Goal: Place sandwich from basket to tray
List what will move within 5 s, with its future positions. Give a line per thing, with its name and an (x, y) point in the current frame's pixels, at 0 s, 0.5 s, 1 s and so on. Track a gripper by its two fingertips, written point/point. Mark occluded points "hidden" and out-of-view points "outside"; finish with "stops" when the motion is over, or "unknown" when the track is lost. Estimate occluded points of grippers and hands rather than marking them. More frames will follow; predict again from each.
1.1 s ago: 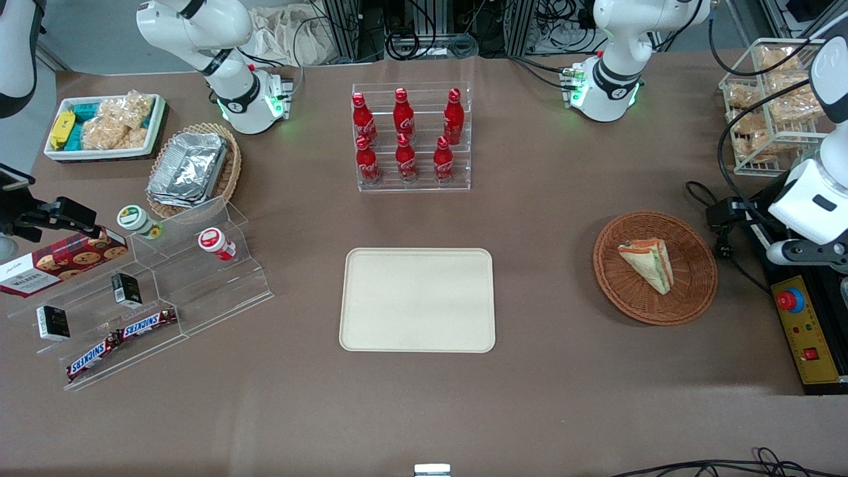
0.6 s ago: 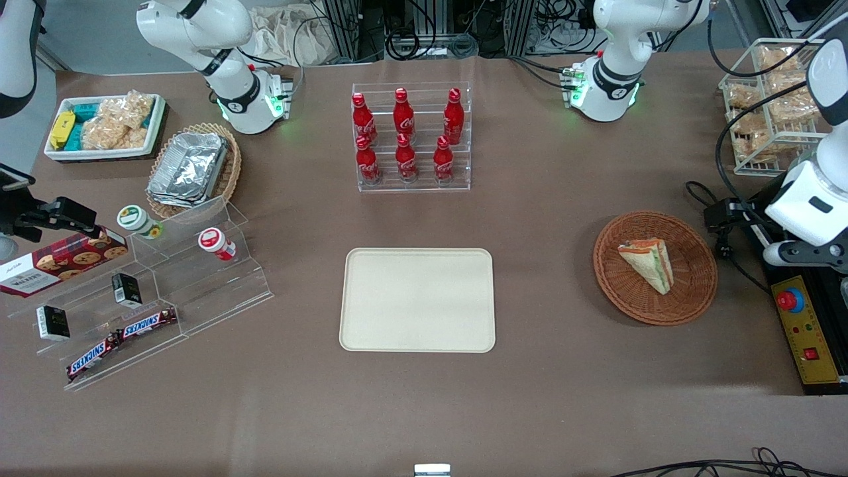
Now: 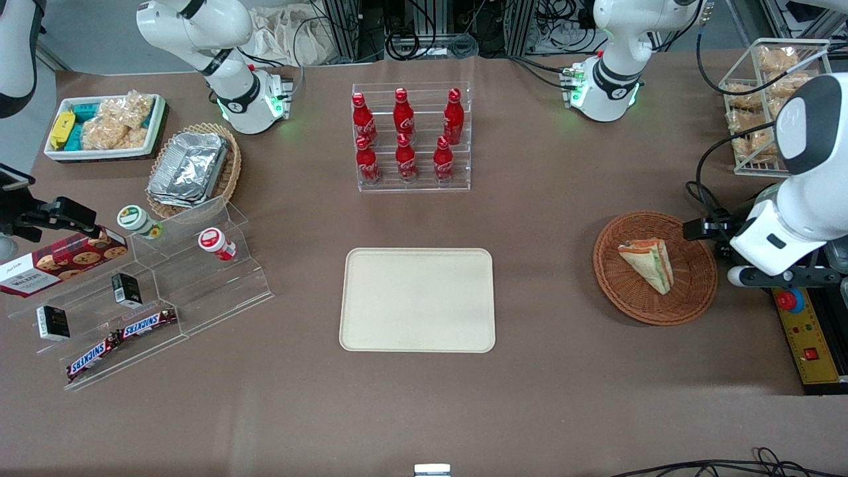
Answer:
wrapped triangular sandwich: (649, 262) (649, 262) (649, 262) (649, 262) (654, 258) (664, 249) (661, 246) (575, 268) (490, 289) (468, 297) (468, 297)
gripper: (688, 243)/(739, 242) (682, 249)/(725, 245) (666, 265)/(701, 252) (654, 275)/(683, 257) (646, 272)/(666, 258) (647, 262)/(655, 257) (673, 250)/(679, 246) (546, 269)/(553, 269) (478, 289)/(484, 290) (466, 297)/(474, 298) (468, 291)/(501, 292)

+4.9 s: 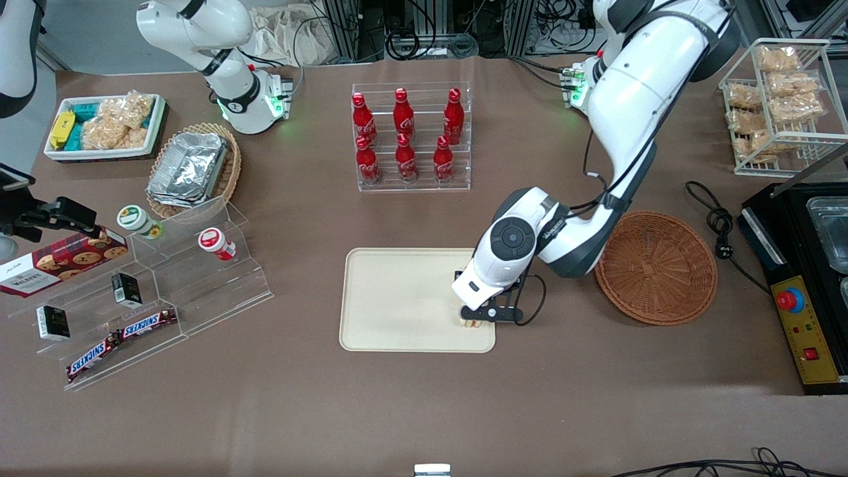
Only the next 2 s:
gripper: (467, 292)/(494, 293) (478, 295)/(519, 294) (583, 272)/(632, 274) (690, 240)/(749, 240) (708, 230)/(766, 228)

